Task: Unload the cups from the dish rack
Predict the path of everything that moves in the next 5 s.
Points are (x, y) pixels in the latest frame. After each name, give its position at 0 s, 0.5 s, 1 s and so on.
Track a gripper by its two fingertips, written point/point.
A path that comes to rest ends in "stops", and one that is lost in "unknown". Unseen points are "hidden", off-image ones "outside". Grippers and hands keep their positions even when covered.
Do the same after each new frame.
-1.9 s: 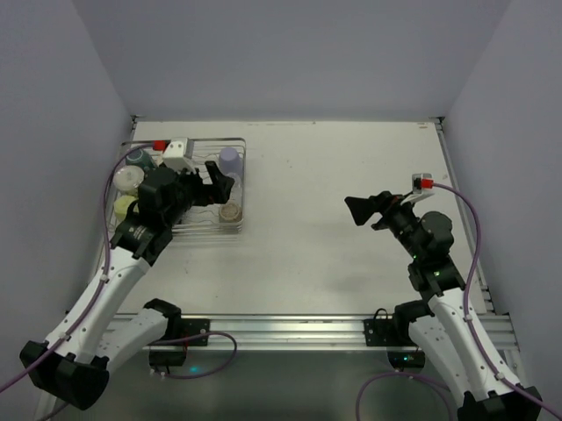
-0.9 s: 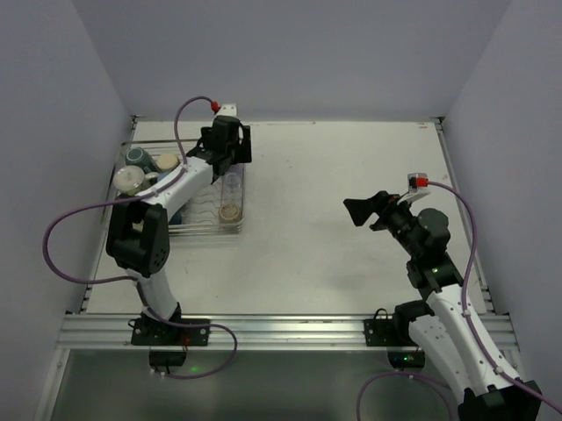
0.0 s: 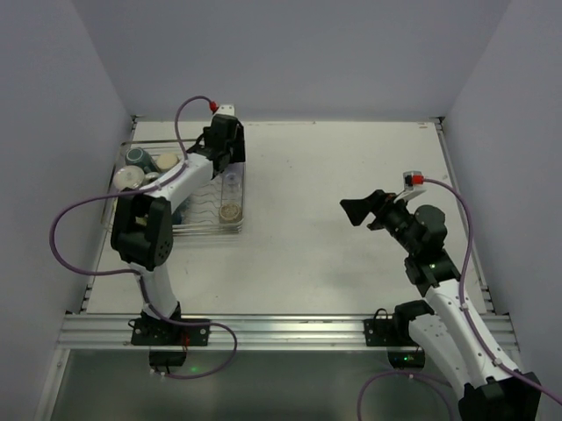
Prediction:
lavender plastic cup: (230, 163) (240, 166) (265, 200) (271, 205) (321, 175) (368, 166) (381, 173) stops
robot's left gripper: (219, 151)/(238, 151) (214, 147)/(233, 144) (248, 192)/(254, 192) (253, 201)/(258, 201) (212, 184)/(237, 192) (209, 209)/(236, 216) (212, 210)/(239, 219) (211, 211)/(238, 217) (212, 187)/(235, 186) (221, 183)/(241, 183) (223, 177)/(242, 178)
robot's right gripper: (342, 201)/(362, 200) (323, 201)/(331, 200) (294, 215)/(301, 211) (273, 211)/(273, 210) (317, 172)/(317, 172) (355, 165)/(356, 165) (371, 176)/(372, 176) (362, 167)/(384, 167) (359, 173)/(375, 174) (351, 196)/(361, 196) (348, 195)/(358, 195)

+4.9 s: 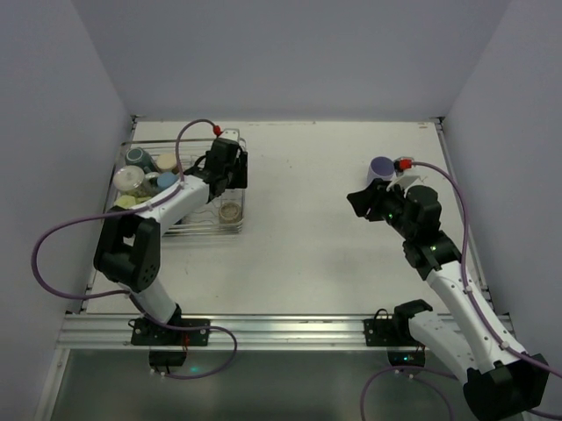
small clear glass: hidden (232, 184) (229, 176) (237, 177) (265, 202) (275, 201) (322, 206) (371, 212) (379, 216) (379, 216) hidden
robot's left gripper: (223, 177)/(243, 178) (223, 176)/(240, 177) (222, 169)/(236, 169) (228, 165)/(240, 165) (252, 195)/(258, 196) (250, 200)/(263, 202) (214, 200)/(240, 208) (209, 205)/(236, 215) (209, 209)/(236, 216) (213, 209)/(231, 212) (219, 204)/(235, 207)
robot's right gripper: (349, 195)/(358, 195) (346, 195)/(356, 194) (336, 197)/(348, 196) (295, 206)/(305, 202) (271, 212)/(278, 210) (269, 208)/(269, 208) (355, 202)/(355, 202) (371, 214)/(371, 214) (362, 214)/(378, 216) (359, 195)/(375, 198) (347, 206)/(362, 207)

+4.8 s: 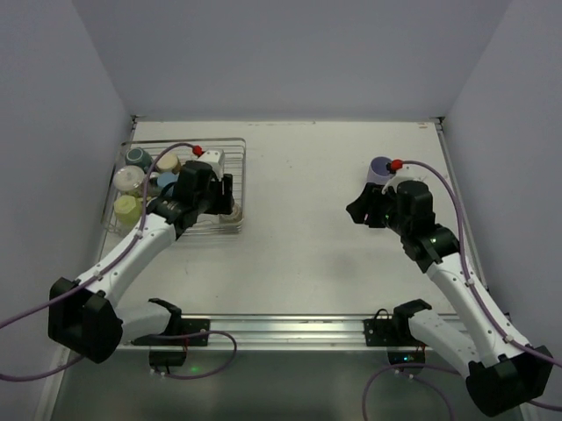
robot's left gripper: (215, 199)/(234, 202) (217, 207)/(236, 209) (219, 208)/(238, 211) (219, 200)/(239, 203) (215, 208)/(239, 210) (220, 208)/(242, 211) (225, 206)/(244, 208) (218, 203)/(224, 203) (215, 204)/(235, 206) (224, 205)/(243, 208) (221, 206)/(244, 210)
robot's right gripper: (348, 206)/(363, 207) (346, 206)/(360, 206) (345, 205)/(358, 205) (343, 207)/(356, 206) (341, 207)/(354, 207) (338, 209)/(351, 208) stops

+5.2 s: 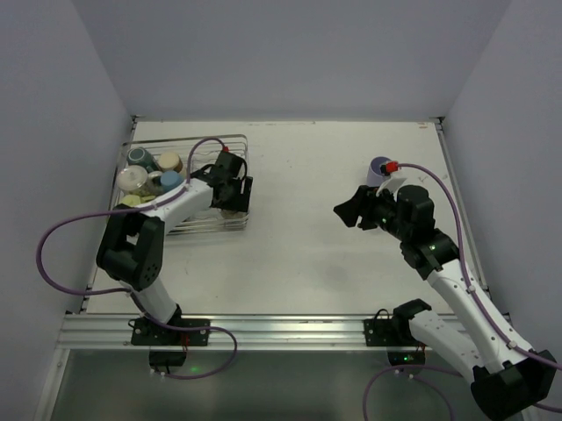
small speckled beige cup: (233, 209) (232, 203) (245, 189) (261, 196) (272, 208) (285, 219) (318, 235) (367, 248) (373, 249) stops
robot's left gripper: (222, 205)/(244, 209) (223, 196)/(243, 198) (226, 182)/(246, 182) (263, 205)/(269, 205) (270, 208)/(273, 209) (275, 214)/(279, 214) (232, 195)/(256, 203) (211, 219)/(240, 227) (209, 218)/(238, 226) (194, 205)/(227, 208) (147, 209)/(179, 196)
robot's right gripper: (335, 207)/(349, 206) (330, 207)/(347, 206) (318, 211)/(326, 209) (288, 229)/(292, 224) (276, 225)/(280, 218) (273, 225)/(273, 225) (314, 245)/(314, 245) (360, 248)/(361, 249) (357, 246)/(368, 249) (350, 225)/(365, 228) (327, 235)/(348, 234)

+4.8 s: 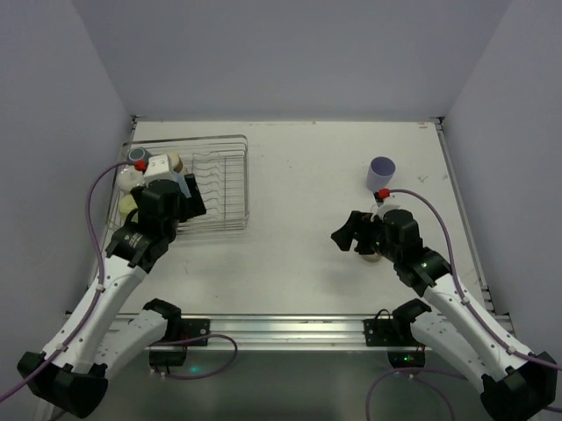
dark blue mug: hidden (167, 210) (167, 210) (167, 210) (170, 209) (174, 207) (215, 199) (251, 206) (274, 200) (302, 188) (325, 177)
robot's left gripper: (165, 204)/(198, 196) (154, 214)/(184, 202) (152, 213)/(181, 200) (154, 216)/(179, 204) (155, 214)/(181, 202) (153, 208)/(180, 196) (194, 198)/(212, 192) (236, 203)/(244, 201) (244, 207)/(249, 207) (224, 194)/(240, 200) (205, 209)/(231, 215)
robot's right gripper: (332, 235)/(352, 236) (321, 239)/(342, 235) (318, 241)/(338, 236) (317, 242)/(338, 236) (314, 243)/(334, 236) (300, 235)/(317, 228) (276, 231)/(287, 223) (256, 222)/(265, 218) (252, 212)/(255, 211) (272, 217)/(273, 216) (311, 179)/(313, 179)

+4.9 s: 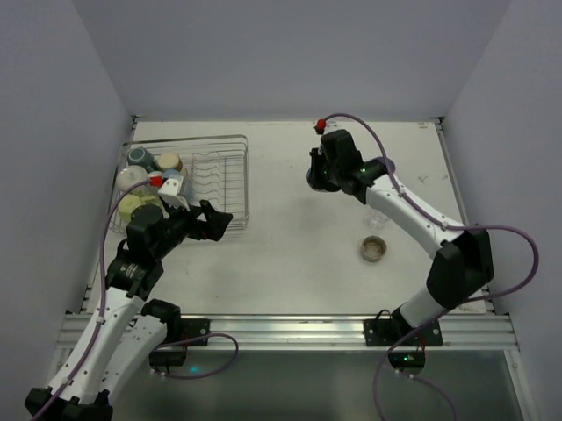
dark blue mug: (323, 177) (338, 179) (342, 182) stops
light blue plastic cup: (177, 189) (177, 189) (177, 189) (177, 189) (177, 189) (177, 189) (173, 182) (199, 181) (238, 192) (255, 197) (323, 165)
robot's left gripper: (205, 208)/(232, 214) (206, 209)/(233, 217) (205, 209)/(232, 215) (188, 201)/(218, 200) (156, 181)/(186, 168) (158, 184)/(185, 172) (162, 182)/(177, 176) (164, 175)/(180, 169) (232, 192)/(238, 192) (242, 196)/(246, 198) (215, 196)/(236, 204)
robot's right gripper: (311, 179)/(313, 179) (330, 180)/(331, 180) (330, 187)/(335, 185) (320, 175)/(342, 171) (310, 193)/(333, 188) (307, 190)/(329, 184) (307, 189)/(328, 182) (275, 207)/(292, 200) (263, 211)/(273, 206) (266, 204)/(267, 203) (310, 167)/(310, 167)

